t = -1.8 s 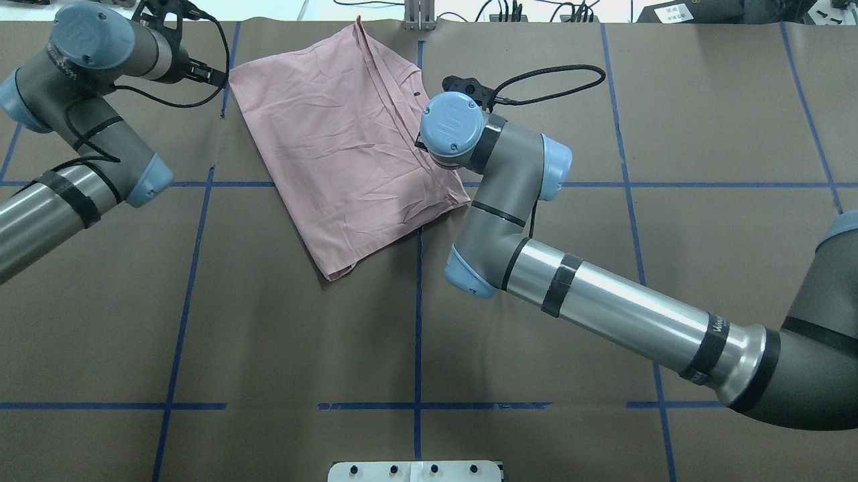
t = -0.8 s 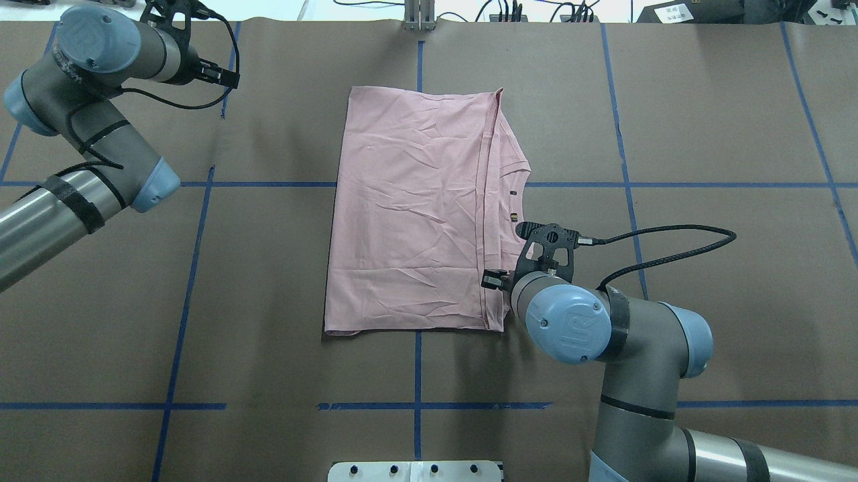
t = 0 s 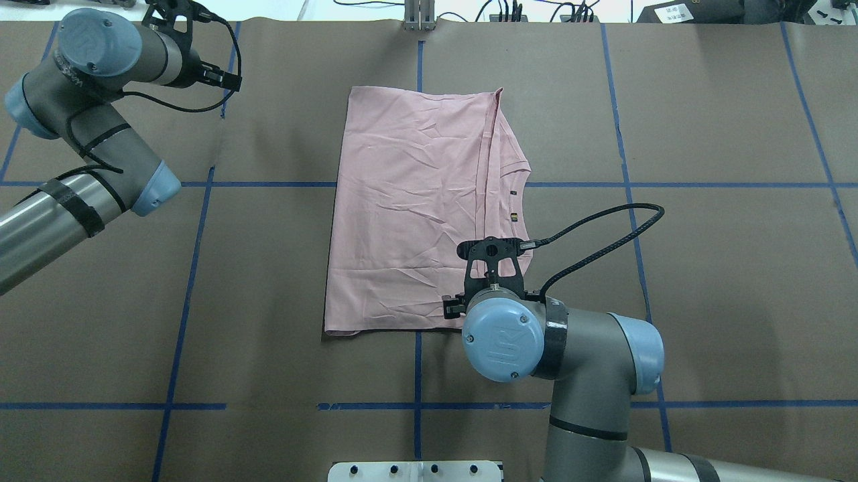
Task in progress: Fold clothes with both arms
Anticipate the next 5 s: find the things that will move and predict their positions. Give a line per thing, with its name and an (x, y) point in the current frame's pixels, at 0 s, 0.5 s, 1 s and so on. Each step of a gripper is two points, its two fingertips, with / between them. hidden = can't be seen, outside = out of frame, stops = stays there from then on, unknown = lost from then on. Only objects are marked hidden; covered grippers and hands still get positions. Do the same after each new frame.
robot's left gripper: (192, 66)/(236, 82) (193, 67)/(237, 83) (197, 72)/(241, 87) (204, 77)/(247, 92) (207, 78)/(250, 92) (208, 78)/(252, 93) (210, 80)/(253, 95) (216, 86)/(258, 101) (219, 89)/(262, 104) stops
robot's right gripper: (464, 297)/(516, 294) (471, 319)/(514, 310) (485, 319)/(500, 315) (493, 316)/(493, 316) (514, 311)/(515, 310) (530, 326)/(531, 326) (508, 327)/(537, 326) (490, 287)/(543, 282) (494, 284)/(543, 278) (507, 284)/(552, 275) (534, 277)/(579, 268)

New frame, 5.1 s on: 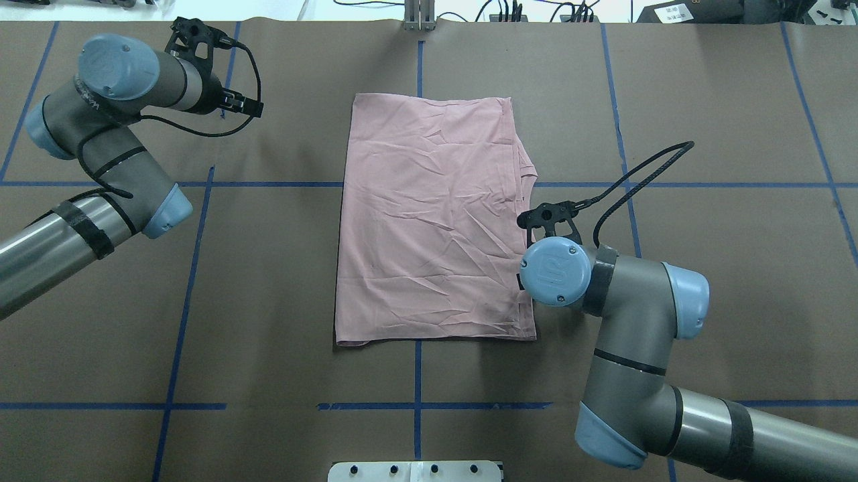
robot's left gripper: (217, 95)/(259, 109) (223, 98)/(265, 110) (266, 183)/(308, 184) (297, 281)/(337, 267) (327, 314)/(351, 299) (334, 331)/(358, 317) (339, 337)/(360, 324) (348, 331)/(349, 331) stops
robot's right gripper: (541, 278)/(586, 268) (544, 276)/(595, 267) (531, 273)/(583, 275) (531, 263)/(578, 281) (531, 261)/(578, 281) (532, 261)/(578, 281) (531, 261)/(577, 281) (530, 262)/(576, 282) (501, 286)/(539, 311) (479, 304)/(508, 328) (488, 307)/(516, 328)

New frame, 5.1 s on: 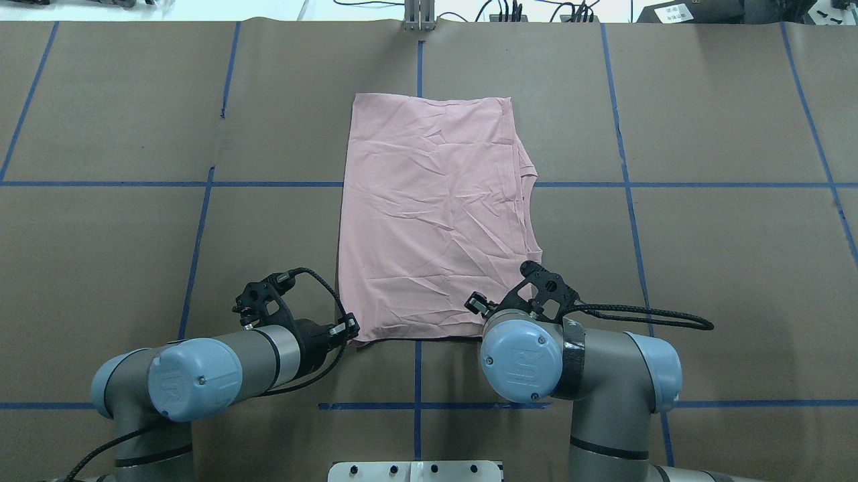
pink shirt: (434, 220) (434, 220) (434, 220) (434, 220) (436, 221) (436, 225) (435, 257) (432, 287) (433, 272) (436, 265) (436, 261)
robot's left gripper: (354, 330)/(355, 329) (354, 330)/(355, 329) (354, 329)/(355, 329) (354, 329)/(354, 329) (354, 329)/(355, 329) (356, 331)/(357, 331) (345, 349)/(346, 349) (336, 356)/(337, 356) (342, 281)/(343, 281) (341, 226)/(342, 225) (337, 211)/(339, 210)
robot's right gripper: (490, 307)/(517, 327) (492, 304)/(520, 322) (491, 306)/(519, 323) (493, 308)/(519, 323) (504, 314)/(507, 316) (497, 308)/(500, 310) (513, 310)/(516, 312) (526, 321)/(529, 323) (505, 262)/(508, 264) (492, 223)/(495, 225) (492, 210)/(494, 212)

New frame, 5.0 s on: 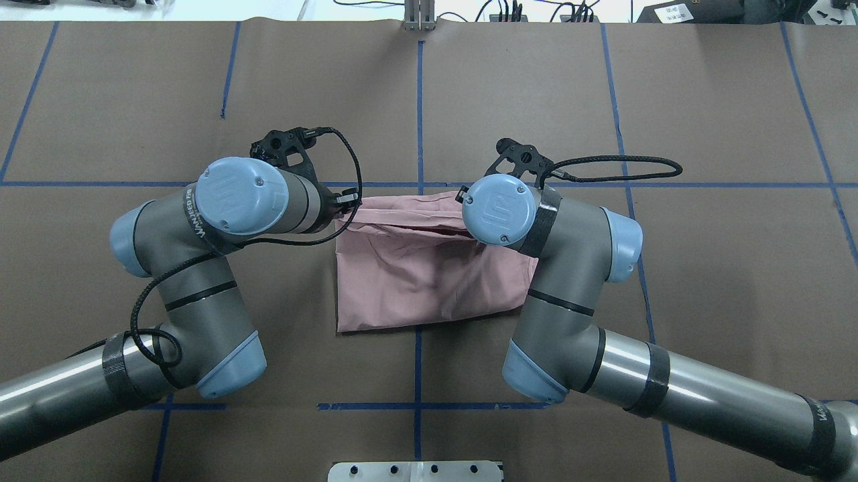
robot's left gripper: (338, 211)/(339, 211) (327, 208)/(345, 206) (292, 202)/(342, 200) (292, 203)/(342, 200) (292, 203)/(343, 200) (292, 205)/(342, 201) (304, 217)/(353, 213) (337, 237)/(384, 232) (328, 216)/(374, 214) (283, 137)/(329, 141) (270, 130)/(319, 136)
robot's right gripper: (492, 210)/(494, 212) (466, 201)/(491, 212) (436, 213)/(485, 221) (431, 248)/(480, 243) (450, 230)/(497, 224) (491, 159)/(537, 151) (504, 118)/(551, 112) (503, 116)/(550, 110) (504, 117)/(552, 112) (506, 119)/(554, 113) (526, 117)/(574, 112)

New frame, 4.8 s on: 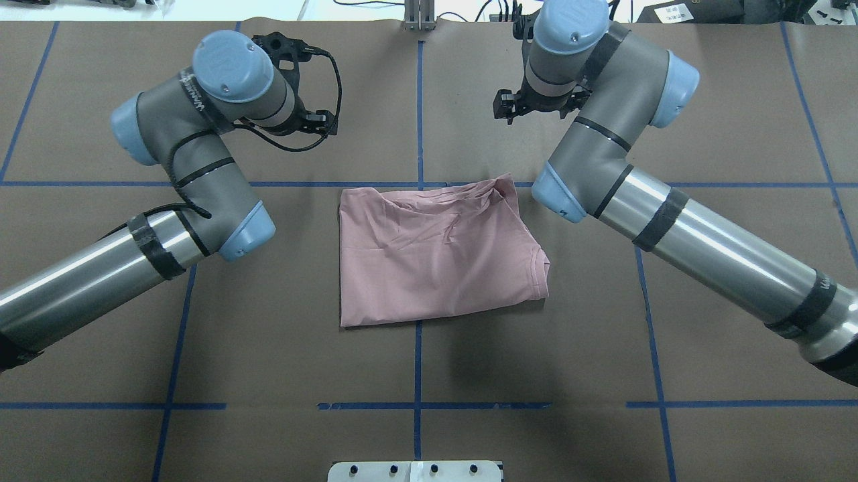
robot's left gripper: (277, 128)/(324, 133) (219, 110)/(272, 124) (15, 67)/(68, 97) outside outside outside outside outside stops
robot's right gripper: (511, 119)/(559, 114) (603, 103)/(653, 95) (802, 105)/(853, 88) outside outside outside outside outside outside outside outside

